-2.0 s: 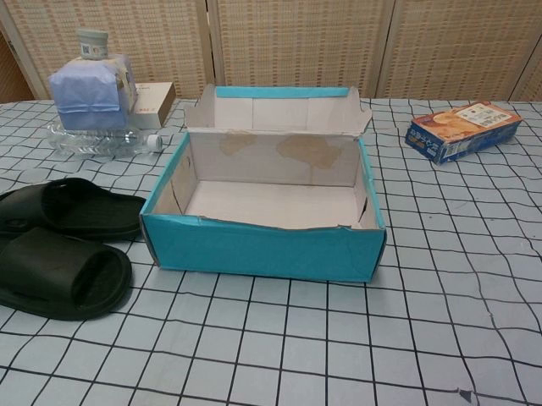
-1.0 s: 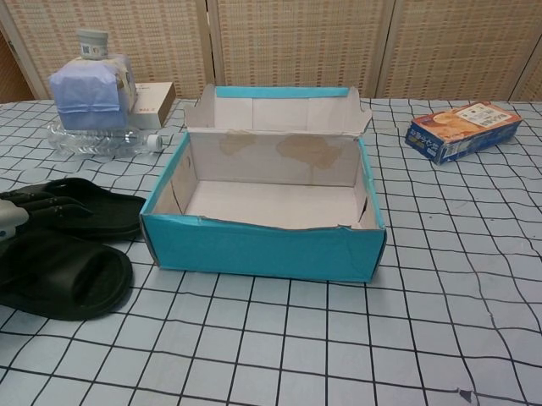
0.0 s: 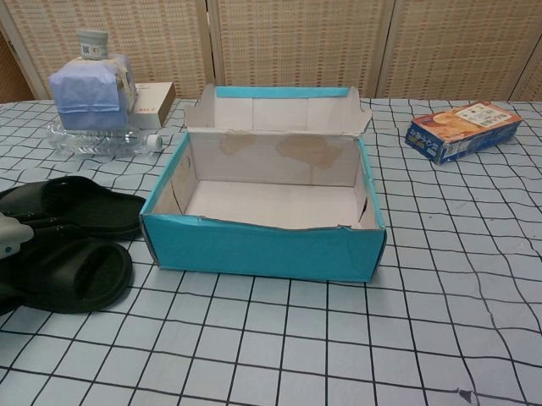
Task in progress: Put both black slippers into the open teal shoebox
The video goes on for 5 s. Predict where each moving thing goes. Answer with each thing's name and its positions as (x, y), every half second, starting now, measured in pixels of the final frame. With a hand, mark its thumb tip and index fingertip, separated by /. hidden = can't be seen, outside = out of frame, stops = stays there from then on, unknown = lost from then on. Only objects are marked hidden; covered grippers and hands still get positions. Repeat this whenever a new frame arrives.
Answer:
black slipper: (36, 267) (37, 266) (38, 257) (13, 196) (103, 141) (269, 132) (306, 148) (288, 164) (267, 176) (252, 199) (268, 193)
open teal shoebox: (267, 193) (267, 193) (267, 193) (267, 193) (267, 193) (267, 193) (267, 193) (265, 192) (256, 189) (240, 186) (255, 186)
left five-fingered robot hand: (24, 299)/(88, 235) (36, 304)/(95, 239) (37, 286)/(91, 232) (4, 227)/(49, 173) (100, 173)/(158, 112) (264, 157)/(312, 101) (298, 171)/(344, 119) (288, 183)/(320, 140) (268, 195)/(302, 157) (254, 215)/(287, 183) (266, 211)/(311, 155)

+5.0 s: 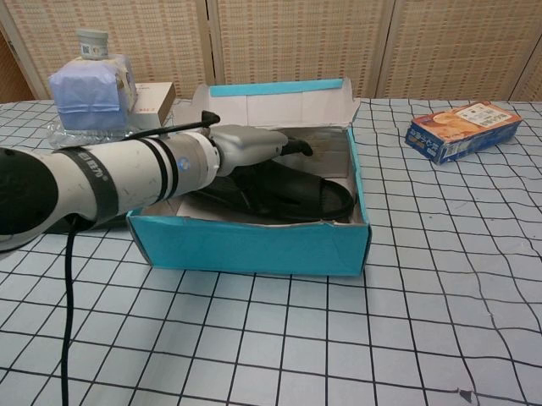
black slipper: (71, 203) (71, 203) (71, 203) (71, 203) (71, 203) (71, 203) (68, 203) (55, 185) (46, 129) (113, 109) (212, 139)
left five-fingered robot hand: (266, 211)/(311, 155) (254, 195)/(299, 137) (154, 159)/(192, 99) (73, 185)/(118, 127) (35, 210)/(83, 158) (36, 221)/(83, 176) (37, 224)/(84, 181) (26, 207)/(66, 162) (19, 151)/(53, 100) (71, 134)/(117, 77) (160, 164)/(214, 106)

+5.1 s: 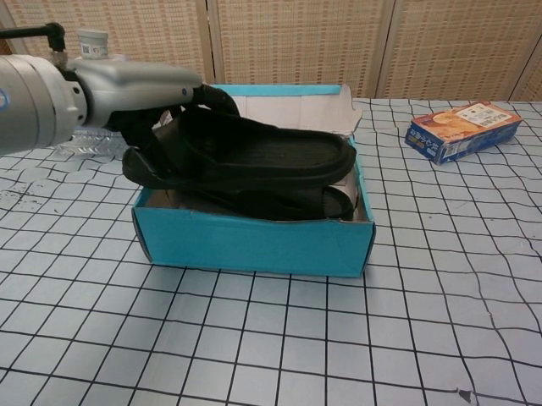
black slipper: (235, 152) (242, 171) (240, 178) (235, 195) (232, 212) (237, 225) (238, 222) (248, 214) stops
open teal shoebox: (258, 189) (258, 189) (257, 189) (252, 192) (250, 196) (253, 200) stops
left five-fingered robot hand: (183, 176)/(238, 118) (207, 186)/(252, 140) (216, 191)/(251, 156) (220, 210)/(252, 173) (220, 224)/(246, 187) (230, 235)/(249, 195) (227, 223)/(252, 186) (229, 187)/(274, 162) (158, 183)/(218, 143) (97, 226)/(166, 165) (113, 226)/(180, 161)

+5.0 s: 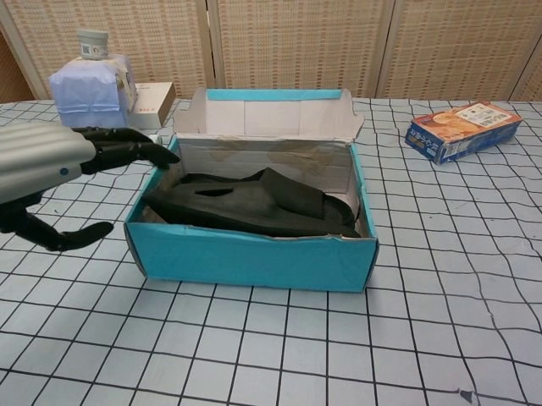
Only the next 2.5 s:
left five-fingered robot hand: (113, 226)/(180, 161) (121, 244)/(190, 179) (133, 264)/(202, 201) (139, 279)/(204, 220) (139, 282)/(203, 222) (140, 262)/(206, 199)

